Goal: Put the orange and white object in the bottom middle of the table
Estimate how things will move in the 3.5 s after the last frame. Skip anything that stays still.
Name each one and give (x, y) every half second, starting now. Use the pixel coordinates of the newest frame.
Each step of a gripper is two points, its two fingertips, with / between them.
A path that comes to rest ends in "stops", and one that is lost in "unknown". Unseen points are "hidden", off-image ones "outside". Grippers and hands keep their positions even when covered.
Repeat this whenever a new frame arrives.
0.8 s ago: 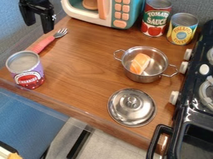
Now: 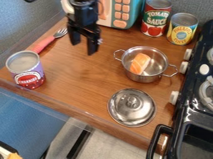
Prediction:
orange and white salmon sushi: (140, 64) (140, 64) (140, 64) (140, 62) (128, 58) (94, 65) (78, 80) (73, 86)
black robot gripper: (75, 44)/(92, 54) (125, 44)/(144, 57) (132, 54)/(151, 65) (131, 61)/(149, 70) (121, 58)/(136, 66) (88, 65)/(103, 74) (72, 80)/(86, 89) (66, 82)/(84, 94)

